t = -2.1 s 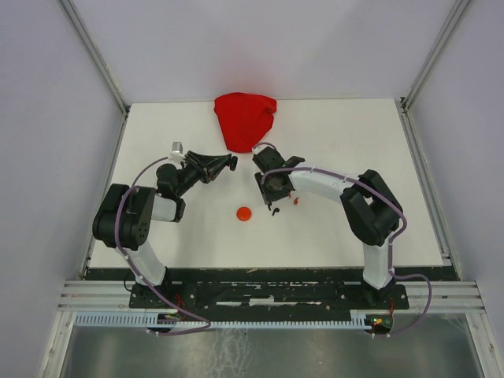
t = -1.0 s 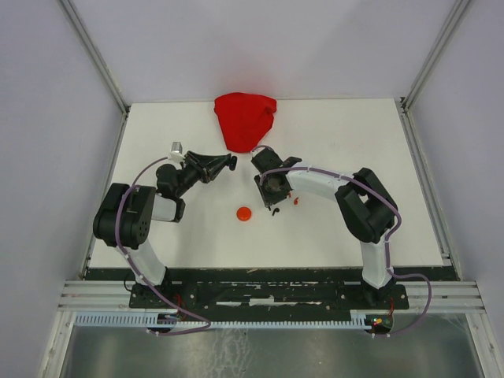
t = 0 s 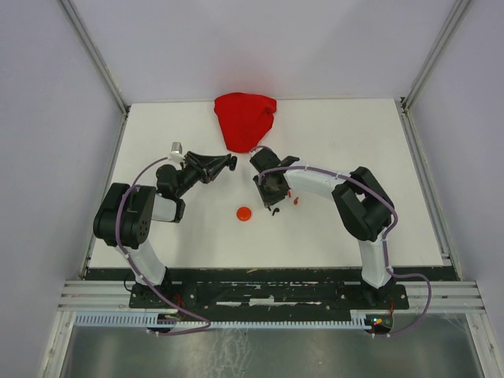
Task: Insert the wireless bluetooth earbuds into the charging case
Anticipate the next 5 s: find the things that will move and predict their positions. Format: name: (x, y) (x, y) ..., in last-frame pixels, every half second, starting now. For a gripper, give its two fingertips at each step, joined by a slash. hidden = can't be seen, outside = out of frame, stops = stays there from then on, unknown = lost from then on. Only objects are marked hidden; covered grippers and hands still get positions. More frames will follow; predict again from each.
black charging case: (233, 163) (232, 163) (232, 163) (232, 164) (232, 164) (234, 165) (236, 166) (238, 166) (240, 165) (245, 167) (250, 167)
black earbud: (269, 207) (269, 207) (269, 207) (269, 206) (266, 197) hidden hidden hidden hidden hidden hidden
robot's left gripper: (227, 160)/(227, 157) (227, 160)/(226, 157) (226, 160)/(226, 157) (227, 160)/(226, 158) (227, 160)/(226, 158) (228, 161)/(227, 159) (229, 162)/(229, 159) (232, 163)/(231, 160) (235, 162)/(234, 160) (240, 163)/(239, 161) (246, 163)/(246, 160)
robot's right gripper: (266, 205)/(271, 204) (266, 205)/(270, 204) (266, 205)/(269, 204) (267, 203)/(269, 203) (266, 196)/(268, 195) (262, 177)/(264, 177) (264, 164)/(266, 163) (264, 161)/(266, 160) (265, 159)/(267, 159) (265, 157)/(267, 157) (264, 153)/(265, 152)

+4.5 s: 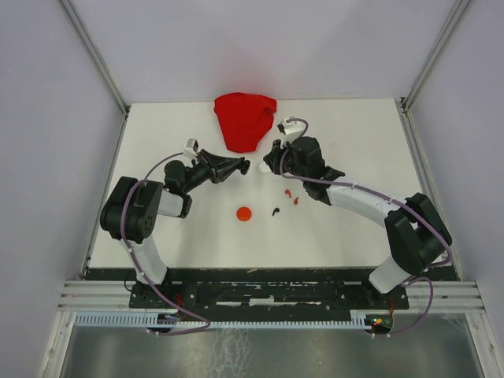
black charging case: (245, 167) (251, 167) (257, 167) (257, 165) (257, 164) (257, 163) (258, 162) (258, 162) (256, 160) (258, 163) (261, 168)
robot's left gripper: (240, 163)/(240, 161) (247, 163)/(247, 160) (252, 163)/(251, 160) (253, 160)/(252, 157) (253, 161)/(252, 157) (253, 159)/(252, 155) (253, 159)/(252, 156) (253, 159)/(252, 156) (250, 155)/(249, 152) (254, 161)/(254, 158) (256, 164)/(256, 161)
robot's right gripper: (265, 157)/(267, 156) (263, 153)/(265, 152) (259, 152)/(260, 151) (257, 154)/(259, 153) (259, 156)/(260, 155) (259, 157)/(260, 156) (257, 160)/(265, 154) (266, 152)/(278, 145) (277, 152)/(296, 149) (267, 172)/(287, 167) (267, 169)/(287, 164)

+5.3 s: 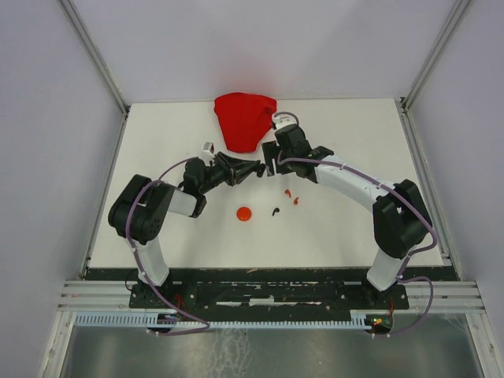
black charging case: (261, 170) (253, 168) (245, 166) (240, 165) stops
robot's left gripper: (256, 166)/(256, 163) (245, 161)/(245, 158) (236, 162)/(236, 159) (234, 162)/(234, 159) stops
robot's right gripper: (268, 168)/(288, 163) (273, 183)/(291, 178) (268, 211)/(286, 206) (263, 212)/(280, 208) (262, 213)/(279, 210) (263, 216)/(280, 212) (260, 214)/(277, 210) (260, 212)/(275, 209) (264, 211)/(274, 208) (268, 210)/(274, 208) (271, 209)/(274, 208)

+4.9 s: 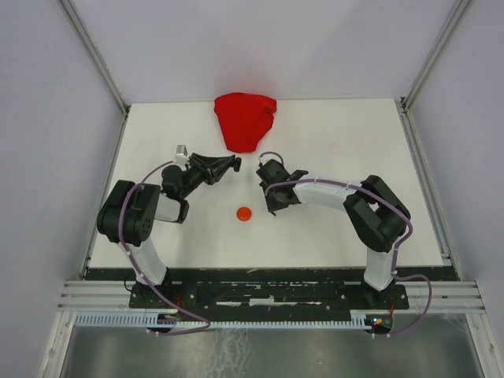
black charging case: (237, 165) (238, 166) (240, 166) (250, 166) (258, 166) (258, 163) (258, 161) stops
robot's left gripper: (231, 161)/(231, 158) (231, 162)/(231, 159) (233, 164)/(233, 161) (247, 163)/(246, 160) (252, 161)/(250, 158) (253, 158)/(252, 155) (254, 158)/(252, 154) (254, 157)/(252, 154) (253, 157)/(252, 154) stops
robot's right gripper: (270, 209)/(274, 208) (271, 207)/(274, 206) (269, 165)/(271, 164) (263, 154)/(266, 153) (261, 148)/(263, 147) (258, 151)/(260, 150) (258, 153)/(260, 152) (257, 152)/(259, 151) (258, 154)/(260, 153) (259, 155)/(260, 154) (256, 156)/(264, 152)

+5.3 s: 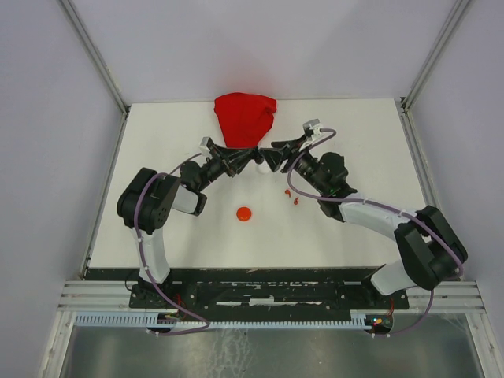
black charging case: (258, 156) (261, 162) (263, 169) (266, 169) (268, 168) (269, 167) (269, 164) (267, 156) (266, 158) (265, 159) (263, 162)
robot's left gripper: (254, 152)/(252, 149) (256, 159)/(255, 156) (258, 166)/(258, 163) (261, 165)/(261, 163) (264, 164)/(264, 161) (265, 163)/(266, 160) (265, 161)/(266, 158) (262, 152)/(262, 148) (263, 156)/(262, 152) (262, 158)/(261, 155) (261, 162)/(260, 159)
robot's right gripper: (260, 149)/(271, 143) (283, 141)/(304, 137) (285, 164)/(304, 158) (278, 170)/(296, 164) (275, 171)/(292, 165) (272, 173)/(289, 167) (274, 173)/(291, 167) (275, 174)/(297, 166) (258, 177)/(279, 164) (262, 169)/(283, 157) (267, 165)/(289, 153)

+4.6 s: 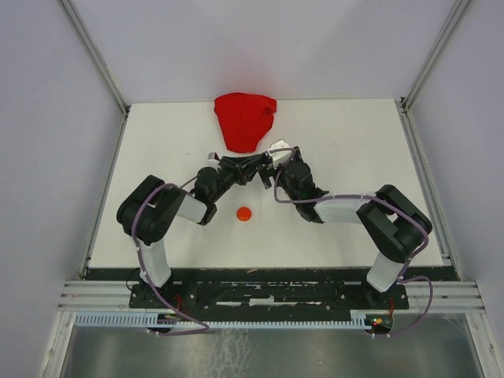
black charging case: (265, 159) (262, 163) (259, 167) (259, 174) (257, 181) (255, 183) (253, 184) (250, 184) hidden hidden hidden
robot's left gripper: (262, 159)/(261, 156) (261, 164)/(260, 160) (254, 169)/(253, 166) (254, 175)/(254, 172) (252, 182)/(253, 179) (250, 183)/(252, 180) (243, 183)/(247, 177) (224, 178)/(228, 170) (205, 175)/(209, 168) (203, 177)/(206, 169) (202, 177)/(205, 169)
robot's right gripper: (263, 169)/(285, 156) (268, 165)/(290, 152) (287, 156)/(312, 148) (286, 163)/(311, 157) (286, 165)/(310, 158) (284, 166)/(308, 159) (281, 170)/(305, 162) (253, 196)/(272, 183) (241, 219)/(259, 204) (237, 229)/(254, 214) (233, 234)/(250, 219)

